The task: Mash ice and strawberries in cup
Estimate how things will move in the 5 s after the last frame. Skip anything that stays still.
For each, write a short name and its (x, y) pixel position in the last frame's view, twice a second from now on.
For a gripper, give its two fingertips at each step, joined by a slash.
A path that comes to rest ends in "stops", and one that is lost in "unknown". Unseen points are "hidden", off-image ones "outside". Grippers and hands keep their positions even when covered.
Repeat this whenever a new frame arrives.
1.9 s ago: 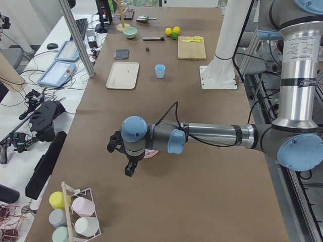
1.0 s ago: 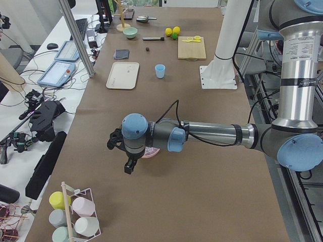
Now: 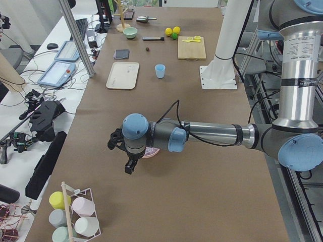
robot's left gripper: (132, 170)/(140, 153) (131, 169)/(140, 152) (131, 169)/(140, 152) (131, 168)/(140, 152) (132, 156)/(142, 142) (138, 153)/(149, 142) (142, 150)/(153, 141) (144, 150)/(153, 143) (146, 152)/(155, 146) (146, 155)/(154, 149) (146, 154)/(154, 149)

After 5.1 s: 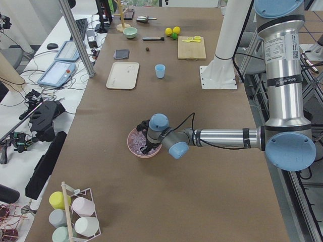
clear ice cube: (144, 152) (144, 150) (144, 136) (143, 121) (146, 104) (154, 85) (160, 70) hidden hidden hidden hidden
robot's left gripper: (146, 153)/(153, 149) (148, 151)/(152, 149) (148, 143)/(151, 140) (144, 123)/(147, 120) (148, 101)/(149, 98) (153, 81)/(153, 78) (160, 69)/(160, 66) (161, 65)/(161, 63) (160, 68)/(160, 62) (154, 80)/(155, 70) (146, 109)/(148, 99)

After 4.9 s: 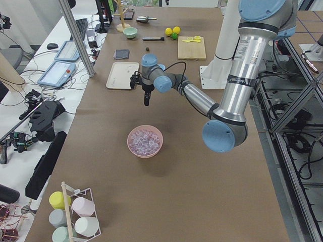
clear ice cube: (149, 146) (149, 146) (149, 146) (149, 146) (149, 146) (149, 143) (148, 138) (149, 126) (152, 103) (155, 80) (157, 67)
robot's left gripper: (147, 105)/(149, 95) (149, 130)/(150, 119) (149, 140)/(150, 129) (148, 144)/(150, 134) (149, 146)/(150, 136) (150, 146)/(151, 138) (150, 144)/(150, 141) (145, 128)/(145, 125) (144, 93)/(145, 90) (152, 72)/(152, 70) (158, 66)/(158, 64)

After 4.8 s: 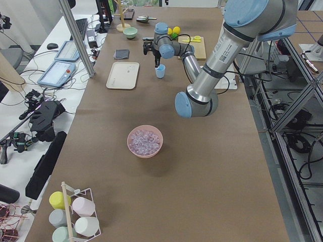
clear ice cube: (154, 149) (154, 149) (154, 149) (154, 149) (154, 149) (154, 149) (154, 149) (154, 149) (154, 149) (153, 147) (151, 138)
robot's left gripper: (156, 68)/(156, 66) (160, 66)/(160, 63) (159, 68)/(159, 62) (149, 88)/(151, 79) (142, 119)/(145, 108) (147, 140)/(148, 128) (152, 147)/(151, 135) (153, 149)/(153, 138) (155, 151)/(155, 140) (155, 148)/(155, 144) (153, 139)/(154, 136)

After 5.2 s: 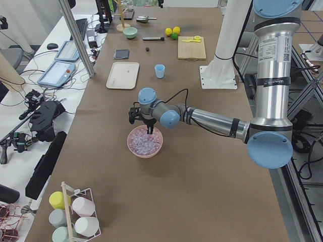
clear ice cube: (150, 134) (149, 109) (152, 83) (157, 69) (161, 66) hidden hidden hidden hidden hidden hidden
robot's left gripper: (151, 133)/(151, 129) (142, 103)/(142, 100) (150, 79)/(150, 76) (157, 68)/(157, 66) (160, 66)/(160, 64) (161, 67)/(160, 65) (162, 69)/(160, 61) (161, 68)/(159, 58) (153, 74)/(153, 63) (144, 96)/(146, 85) (137, 122)/(141, 110)
robot's right gripper: (163, 9)/(161, 8) (158, 16)/(156, 14) (155, 21)/(152, 19) (153, 25)/(151, 23) (151, 32)/(149, 29) (151, 44)/(148, 40) (151, 50)/(149, 46) (150, 51)/(149, 49) (148, 51)/(147, 49) (147, 49)/(146, 48) (152, 54)/(152, 53)

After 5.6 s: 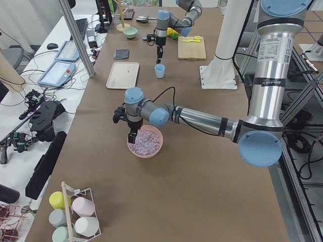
robot's left gripper: (133, 143)/(138, 131) (131, 152)/(136, 138) (132, 152)/(136, 137) (135, 152)/(138, 137) (136, 152)/(140, 137) (137, 154)/(140, 138) (137, 153)/(141, 137) (136, 152)/(140, 136) (136, 151)/(140, 135) (136, 149)/(141, 134) (136, 148)/(140, 133)
robot's right gripper: (160, 64)/(159, 62) (162, 67)/(161, 65) (161, 68)/(160, 64) (157, 58)/(156, 52) (153, 43)/(153, 38) (153, 36)/(153, 31) (151, 39)/(151, 34) (150, 41)/(151, 37) (150, 41)/(150, 40) (148, 39)/(148, 38) (145, 35)/(145, 34)

